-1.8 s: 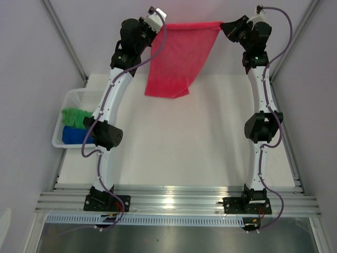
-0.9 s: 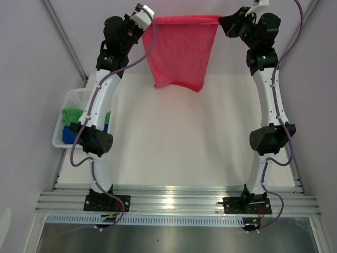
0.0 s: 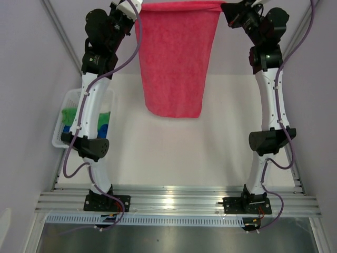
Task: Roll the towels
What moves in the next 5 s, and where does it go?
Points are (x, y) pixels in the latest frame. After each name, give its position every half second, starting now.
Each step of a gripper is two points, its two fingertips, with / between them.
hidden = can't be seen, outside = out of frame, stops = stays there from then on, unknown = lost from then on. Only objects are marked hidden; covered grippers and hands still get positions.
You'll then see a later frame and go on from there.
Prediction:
red towel: (176, 57) (176, 73) (176, 88) (175, 104) (175, 125) (175, 136) (176, 130) (176, 128) stops
robot's left gripper: (129, 7)/(129, 7) (134, 12)/(134, 12) (135, 22)/(135, 22) (131, 106)/(131, 106) (129, 167)/(129, 167) (135, 147)/(135, 147) (146, 116)/(146, 116) (148, 113)/(148, 113) (149, 108)/(151, 110) (145, 100)/(151, 105) (145, 135)/(148, 137)
robot's right gripper: (223, 4)/(223, 4) (219, 8)/(219, 8) (221, 16)/(221, 16) (210, 112)/(210, 112) (206, 170)/(206, 170) (206, 152)/(206, 152) (209, 125)/(209, 125) (208, 119)/(208, 119) (207, 116)/(208, 117) (212, 106)/(215, 107) (178, 121)/(178, 121)

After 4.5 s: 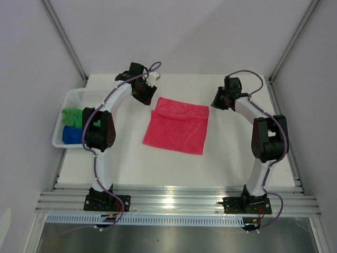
red towel: (177, 126) (177, 126) (177, 126) (178, 124) (178, 123) (179, 123) (178, 124) (177, 128) (178, 142) (181, 149) (181, 150)
robot's left gripper: (145, 101)/(150, 105) (145, 135)/(148, 137) (144, 134)/(148, 135) (143, 132)/(147, 134) (141, 132)/(147, 135) (140, 137)/(147, 140) (145, 136)/(146, 137) (145, 142)/(145, 142) (141, 158)/(141, 158) (139, 155)/(147, 163) (157, 123)/(159, 133)
robot's right gripper: (211, 106)/(213, 106) (178, 122)/(178, 122) (175, 118)/(175, 118) (180, 107)/(180, 107) (186, 98)/(186, 98) (198, 126)/(204, 128) (197, 148)/(203, 151) (199, 152)/(199, 152) (199, 171)/(199, 171) (204, 165)/(211, 167) (215, 132)/(217, 133)

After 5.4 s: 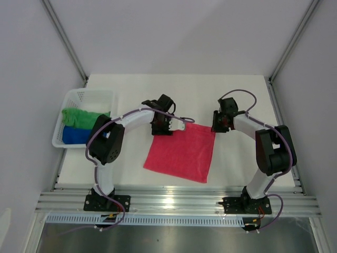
robot's left gripper: (160, 125)/(159, 135) (160, 129)/(160, 129) (160, 125)/(160, 126) (157, 126)/(158, 131) (161, 119)/(162, 126) (160, 127)/(160, 127) (161, 127)/(161, 127) (162, 124)/(162, 124) stops

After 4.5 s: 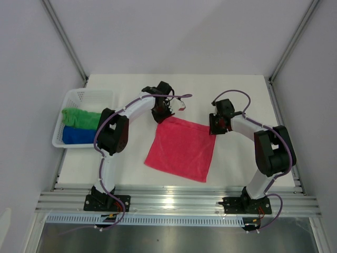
red towel: (182, 150) (182, 150) (182, 150) (182, 150) (182, 150) (182, 150) (183, 147) (185, 142) (187, 136) stops
robot's left gripper: (161, 123)/(161, 123) (161, 123)/(161, 123) (161, 123)/(161, 123) (161, 123)/(161, 123) (160, 123)/(160, 123) (160, 123)/(160, 123) (161, 122)/(161, 122) (163, 114)/(163, 114) (164, 108)/(164, 108) (167, 101)/(167, 101) (166, 108)/(166, 108)
robot's right gripper: (210, 133)/(213, 133) (209, 134)/(211, 134) (210, 135)/(210, 135) (210, 135)/(211, 134) (210, 135)/(210, 135) (210, 136)/(210, 136) (213, 130)/(213, 130) (217, 125)/(217, 125) (220, 118)/(220, 118) (222, 115)/(222, 115) (219, 119)/(219, 119)

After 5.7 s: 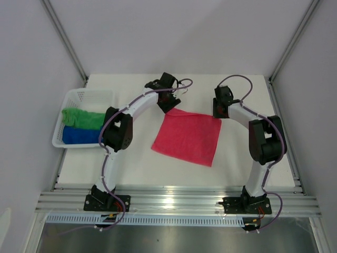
red towel: (188, 137) (188, 137) (188, 137) (188, 137) (188, 136) (188, 135) (188, 135) (188, 135) (182, 140) (177, 143) (177, 143)
robot's left gripper: (161, 103)/(167, 111) (159, 107)/(161, 110) (147, 138)/(151, 141) (150, 140)/(154, 142) (150, 141)/(154, 143) (152, 141)/(155, 148) (154, 145)/(152, 154) (155, 147)/(155, 147) (150, 158)/(150, 158) (146, 164)/(146, 164) (146, 164)/(146, 164)
robot's right gripper: (217, 116)/(223, 116) (207, 111)/(207, 111) (172, 117)/(172, 117) (170, 116)/(170, 116) (171, 107)/(171, 107) (189, 119)/(194, 120) (207, 161)/(213, 163) (207, 164)/(212, 166) (203, 148)/(211, 148) (204, 165)/(207, 154) (204, 171)/(204, 161)

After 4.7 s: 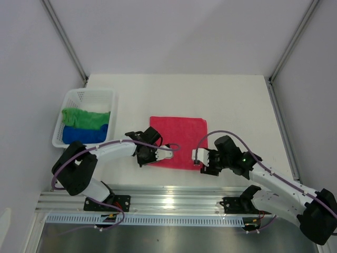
red towel: (177, 143) (177, 143) (176, 144) (176, 149) stops
robot's left gripper: (146, 164)/(146, 164) (146, 164)/(146, 164) (145, 166)/(145, 166) (142, 171)/(142, 171) (143, 166)/(143, 166) (144, 165)/(144, 165) (143, 155)/(146, 161) (143, 151)/(146, 159) (146, 166)/(146, 175) (146, 165)/(147, 167) (146, 165)/(146, 165)
robot's right gripper: (204, 170)/(204, 159) (204, 171)/(203, 162) (202, 170)/(202, 170) (203, 177)/(203, 177) (202, 169)/(202, 169) (204, 161)/(204, 155) (201, 169)/(200, 162) (200, 172)/(199, 164) (201, 176)/(200, 169) (199, 172)/(198, 170) (200, 172)/(200, 172)

